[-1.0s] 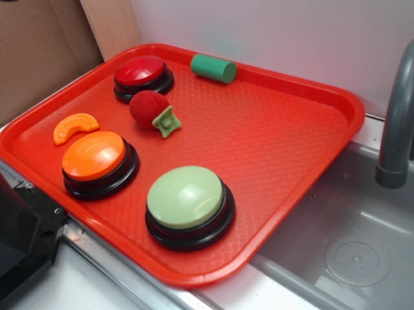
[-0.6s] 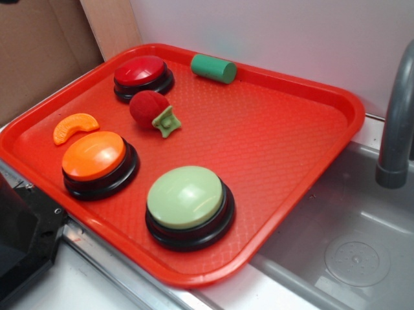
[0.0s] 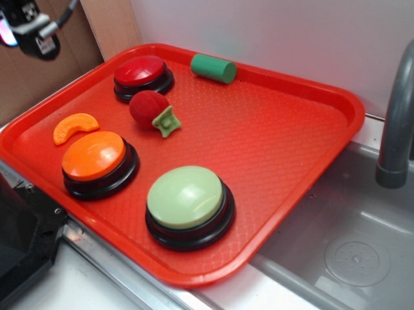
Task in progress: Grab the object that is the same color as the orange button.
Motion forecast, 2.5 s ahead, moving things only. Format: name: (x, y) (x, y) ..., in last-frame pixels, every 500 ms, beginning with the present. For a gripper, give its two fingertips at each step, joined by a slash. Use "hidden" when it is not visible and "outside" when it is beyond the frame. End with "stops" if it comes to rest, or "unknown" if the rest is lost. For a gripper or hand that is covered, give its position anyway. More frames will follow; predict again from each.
orange toy fruit slice: (74, 127) (74, 127) (74, 127) (73, 121) (71, 116) (69, 110)
robot's right gripper: (16, 43)/(47, 52) (45, 84)/(71, 100) (60, 115)/(83, 130) (64, 122)/(86, 137) (69, 125)/(82, 134) (68, 119)/(80, 127)

